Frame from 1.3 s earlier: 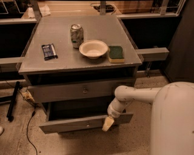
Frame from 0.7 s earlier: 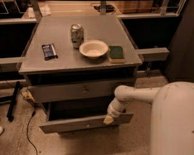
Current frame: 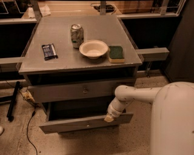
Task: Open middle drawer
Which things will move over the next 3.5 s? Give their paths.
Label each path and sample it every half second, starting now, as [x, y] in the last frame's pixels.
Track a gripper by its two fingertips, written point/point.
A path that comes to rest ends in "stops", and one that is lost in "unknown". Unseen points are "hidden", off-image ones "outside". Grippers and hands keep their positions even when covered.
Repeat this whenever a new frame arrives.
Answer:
robot gripper: [106, 121]/[106, 120] [106, 121]/[106, 120] [107, 122]/[107, 121] [107, 125]/[107, 123] [108, 127]/[108, 125] [108, 127]/[108, 125] [107, 130]/[108, 123] [106, 134]/[109, 120]

